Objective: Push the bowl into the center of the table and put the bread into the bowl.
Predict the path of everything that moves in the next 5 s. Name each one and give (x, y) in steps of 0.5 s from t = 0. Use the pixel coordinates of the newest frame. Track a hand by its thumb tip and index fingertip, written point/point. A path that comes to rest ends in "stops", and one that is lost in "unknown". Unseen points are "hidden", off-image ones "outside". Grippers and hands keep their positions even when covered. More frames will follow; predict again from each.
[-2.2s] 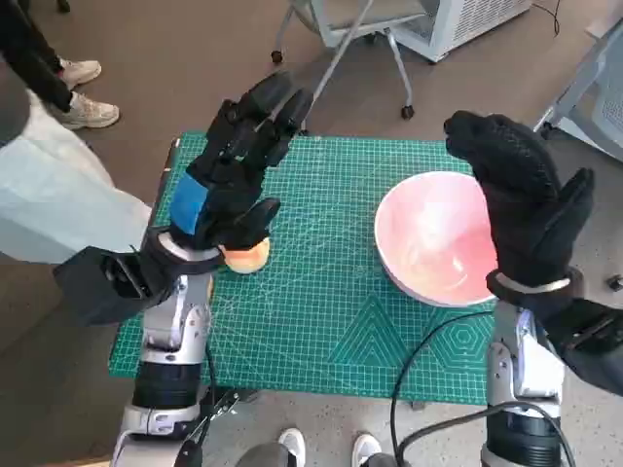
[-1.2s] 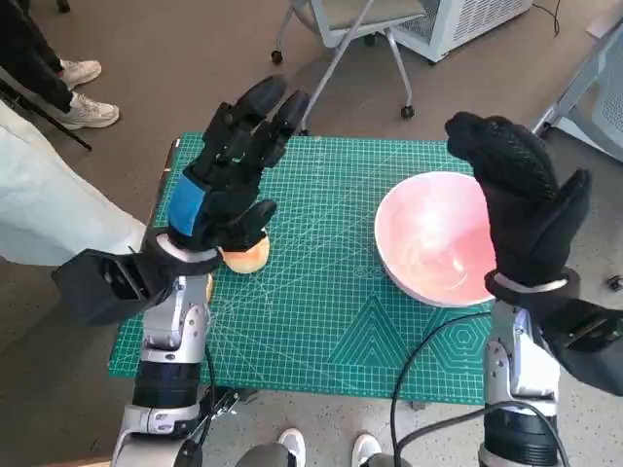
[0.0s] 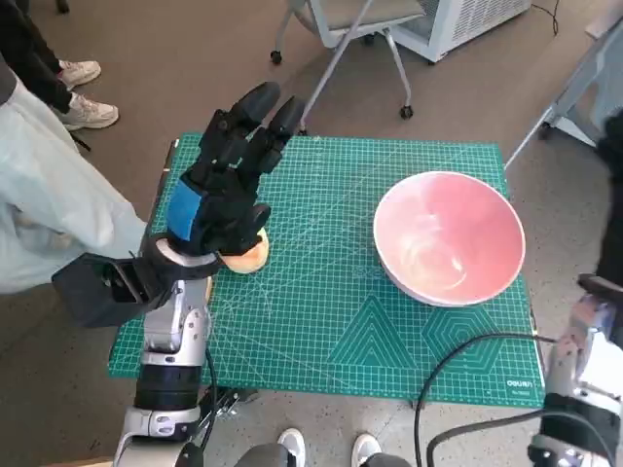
pink bowl: (449, 239) (449, 239) (449, 239) (443, 240) (422, 239) (391, 236) (364, 236) (347, 236) stops
left robot hand: (267, 209)/(299, 100) (265, 207)/(296, 101) (260, 206)/(290, 102) (250, 206)/(278, 100) (241, 210)/(265, 102) (234, 213)/(255, 106) (230, 215)/(248, 108) (228, 216)/(244, 110) (233, 215)/(250, 109) (238, 213)/(257, 109) (259, 211)/(284, 98)
right robot hand: (621, 185)/(611, 122) (621, 197)/(615, 158) (616, 195)/(581, 178) (588, 206)/(542, 192) (548, 199)/(503, 186) (514, 184)/(470, 174) (489, 172)/(445, 164) (470, 163)/(425, 157) (495, 146)/(444, 132) (525, 125)/(468, 102) (522, 144)/(446, 112)

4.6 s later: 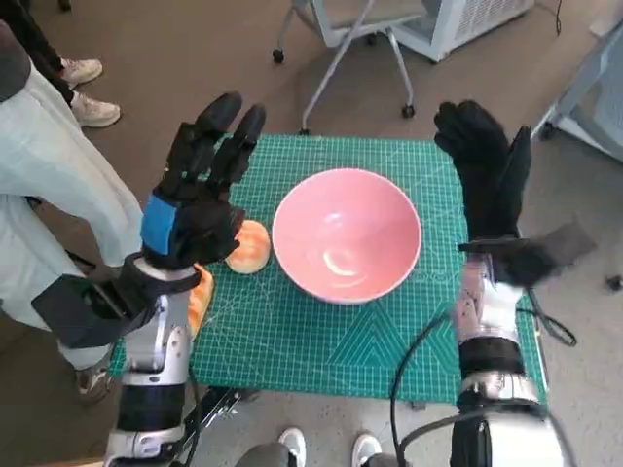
left robot hand: (241, 213)/(260, 108) (261, 211)/(287, 96) (281, 209)/(315, 84) (282, 212)/(315, 84) (206, 241)/(228, 117) (154, 274)/(175, 158) (146, 302)/(164, 196) (161, 318)/(171, 223) (186, 328)/(188, 247) (204, 326)/(198, 256) (213, 321)/(201, 254)
right robot hand: (526, 129)/(468, 103) (521, 146)/(442, 113) (517, 162)/(416, 123) (513, 161)/(410, 122) (517, 161)/(412, 119) (517, 159)/(412, 117) (515, 157)/(410, 117) (518, 157)/(412, 118) stops

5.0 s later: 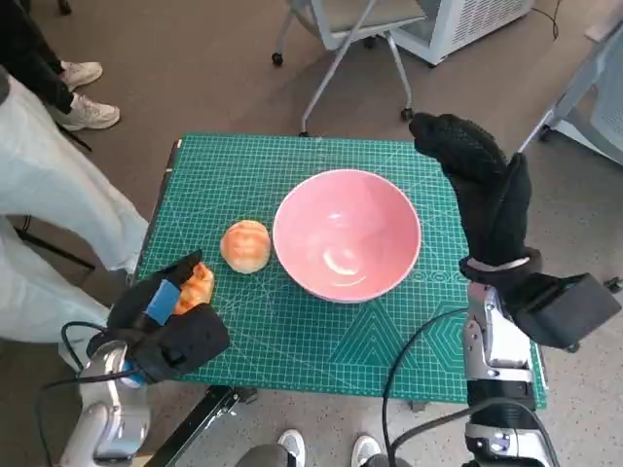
long ridged bread: (183, 302) (179, 300) (175, 298) (179, 283) (198, 244) (217, 204) (280, 184) (326, 196) (339, 222) (335, 250) (334, 254)
left robot hand: (213, 321)/(201, 254) (206, 319)/(199, 258) (198, 317)/(198, 261) (200, 303)/(205, 251) (218, 264)/(229, 212) (237, 226)/(252, 173) (293, 207)/(320, 156) (333, 219)/(369, 177) (341, 241)/(383, 202) (325, 245)/(372, 188) (277, 237)/(325, 165)
right robot hand: (519, 156)/(414, 120) (520, 155)/(414, 120) (520, 155)/(414, 120) (521, 155)/(414, 121) (521, 155)/(415, 122) (521, 156)/(415, 122) (525, 157)/(420, 122) (534, 160)/(429, 122) (542, 163)/(436, 122) stops

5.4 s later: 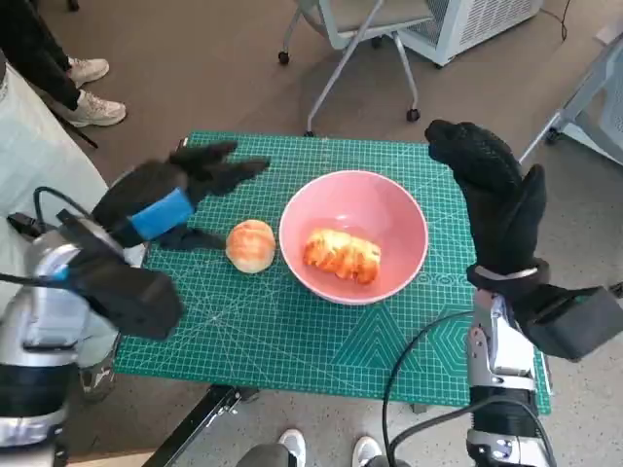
round bread bun: (245, 246) (245, 246) (245, 246) (245, 246) (245, 246) (242, 246) (235, 242) (235, 213) (278, 197) (334, 204) (349, 215)
left robot hand: (226, 244)/(268, 162) (204, 272)/(257, 184) (216, 275)/(263, 189) (235, 271)/(276, 193) (246, 270)/(285, 202) (249, 267)/(277, 221) (244, 262)/(266, 232) (243, 236)/(266, 203) (282, 222)/(313, 185) (334, 230)/(371, 196) (345, 242)/(392, 201)
right robot hand: (536, 168)/(432, 127) (536, 167)/(431, 127) (538, 168)/(432, 128) (542, 169)/(436, 129) (546, 170)/(438, 130) (546, 173)/(439, 134) (546, 174)/(439, 135) (545, 174)/(438, 135) (543, 175)/(437, 137) (544, 175)/(438, 138) (550, 174)/(442, 136)

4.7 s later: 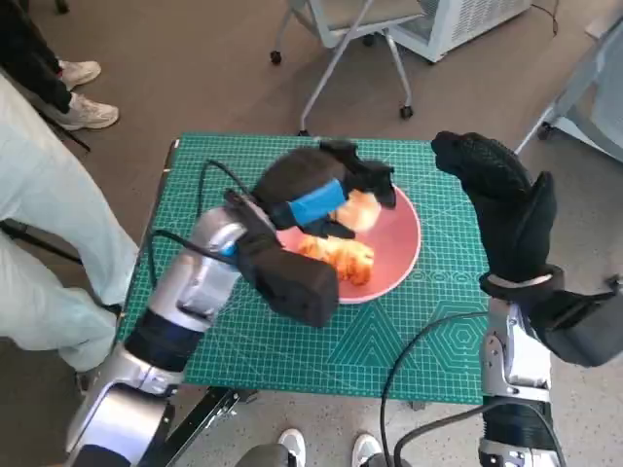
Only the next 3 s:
round bread bun: (354, 209) (346, 219) (356, 212) (341, 218) stops
left robot hand: (352, 234)/(391, 203) (340, 247)/(392, 199) (333, 244)/(387, 177) (311, 225)/(350, 119) (292, 204)/(297, 73) (284, 199)/(293, 70) (275, 194)/(290, 66)
right robot hand: (545, 175)/(439, 138) (553, 173)/(445, 135) (555, 174)/(446, 134) (555, 172)/(443, 130) (566, 168)/(445, 122) (574, 161)/(446, 110) (582, 154)/(447, 98)

